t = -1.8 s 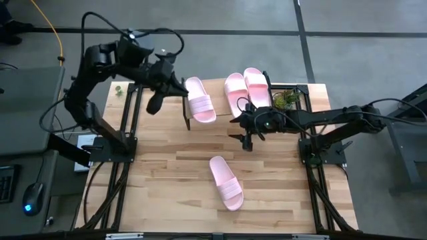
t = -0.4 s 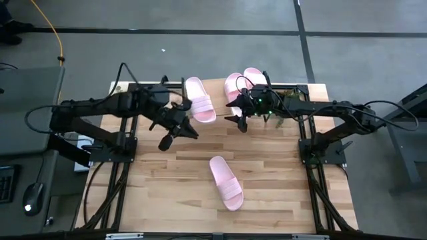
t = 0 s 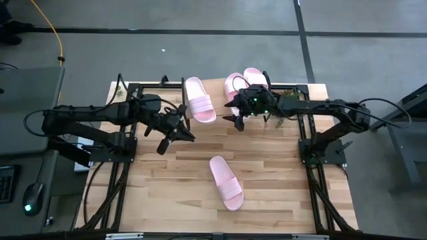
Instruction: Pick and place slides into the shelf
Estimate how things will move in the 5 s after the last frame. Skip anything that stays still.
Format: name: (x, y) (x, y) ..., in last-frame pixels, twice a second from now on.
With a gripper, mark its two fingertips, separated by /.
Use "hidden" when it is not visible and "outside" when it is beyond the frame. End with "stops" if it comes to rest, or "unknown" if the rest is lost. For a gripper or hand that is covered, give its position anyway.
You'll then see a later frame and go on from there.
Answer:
robot's left gripper: (195, 139)/(195, 140) (194, 142)/(194, 143) (193, 148)/(192, 150) stops
robot's right gripper: (222, 118)/(224, 107) (216, 117)/(217, 107) (208, 119)/(209, 108) (202, 120)/(203, 109) (209, 118)/(211, 108) (212, 117)/(213, 106) (217, 115)/(220, 104) (221, 110)/(225, 99) (217, 117)/(218, 105) (219, 143)/(218, 130) (226, 162)/(225, 148)

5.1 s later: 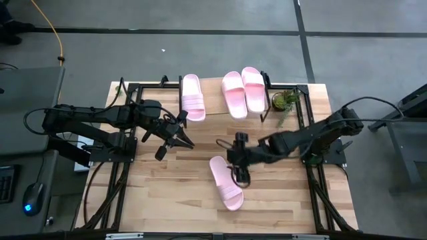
pink slide with ribbed strap: (226, 183) (226, 183) (226, 183) (226, 183) (226, 183) (226, 183) (225, 182) (225, 181) (227, 180) (229, 172) (232, 155)
robot's right gripper: (227, 166)/(227, 152) (233, 184)/(234, 170) (238, 192)/(239, 178) (237, 198)/(238, 186) (236, 198)/(237, 186) (235, 194)/(236, 183) (233, 190)/(235, 179) (233, 186)/(234, 181) (234, 182)/(234, 182) (238, 169)/(238, 169) (240, 156)/(240, 156)

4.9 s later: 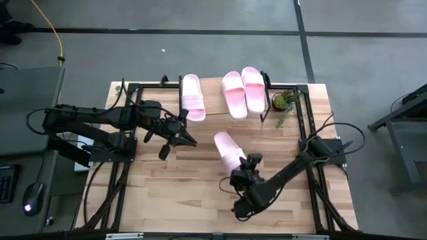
pink slide with ribbed strap: (233, 158) (231, 142) (231, 121) (224, 108) (219, 103) (216, 95) (214, 93) stops
pink slide with smooth strap: (234, 95) (234, 95) (234, 95) (228, 92) (225, 90) stops
robot's right gripper: (241, 158)/(241, 158) (241, 146)/(241, 146) (241, 123)/(241, 123) (232, 106)/(232, 106) (227, 105)/(227, 105) (223, 96)/(223, 96) (222, 96)/(222, 96) (219, 98)/(219, 98) (218, 103)/(219, 97) (220, 105)/(222, 96) (230, 103)/(233, 93)

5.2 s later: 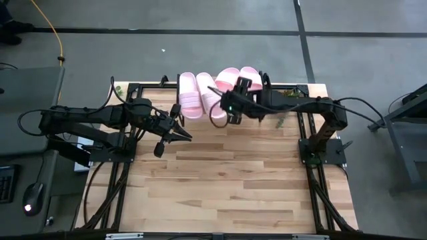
pink slide with ribbed strap: (211, 95) (212, 96) (212, 96) (212, 96) (212, 96) (212, 96) (213, 97) (219, 99) (224, 104) (229, 106) (234, 108)
pink slide with ribbed strap: (190, 95) (190, 95) (190, 95) (190, 95) (190, 95) (190, 95) (190, 95) (195, 97) (197, 97) (199, 97) (202, 97)
pink slide with smooth strap: (223, 89) (223, 89) (223, 89) (223, 89) (223, 89) (223, 89) (224, 89) (230, 89) (236, 90) (239, 90) (243, 90)
pink slide with smooth strap: (251, 89) (251, 89) (251, 89) (251, 89) (251, 89) (251, 89) (252, 89) (256, 91) (258, 93) (261, 93) (264, 93)
wooden shelf with black frame: (221, 97) (221, 97) (221, 97) (221, 97) (221, 97) (221, 97) (221, 97) (226, 98) (228, 99) (231, 99) (234, 100)
robot's right gripper: (230, 101)/(232, 92) (230, 91)/(233, 82) (229, 89)/(232, 80) (228, 89)/(231, 80) (229, 88)/(232, 79) (229, 88)/(232, 80) (231, 84)/(232, 83) (237, 85)/(237, 85) (241, 86)/(241, 86) (245, 87)/(245, 87) (249, 86)/(249, 86)

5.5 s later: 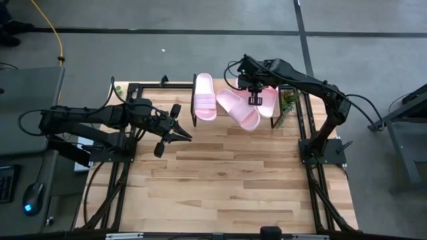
robot's right gripper: (251, 87)/(251, 87) (253, 86)/(254, 78) (254, 85)/(256, 76) (257, 83)/(260, 74) (253, 101)/(255, 91) (254, 110)/(255, 100) (248, 114)/(249, 105) (250, 120)/(251, 111) (245, 114)/(247, 105) (244, 111)/(244, 110) (244, 106)/(244, 106)

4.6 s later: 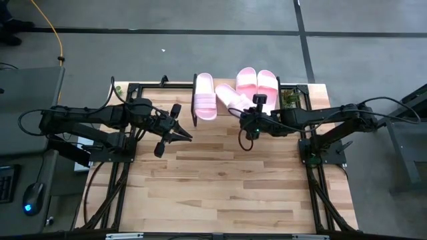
pink slide with ribbed strap: (238, 104) (236, 103) (233, 101) (228, 101) (227, 100) (228, 99) stops
robot's right gripper: (244, 111)/(244, 110) (244, 106)/(244, 106) (238, 107)/(238, 107) (228, 106)/(228, 106) (230, 107)/(230, 107) (229, 109)/(229, 108) (229, 112)/(229, 108) (224, 110)/(226, 103) (220, 112)/(222, 105) (224, 111)/(225, 106) (219, 111)/(220, 105)

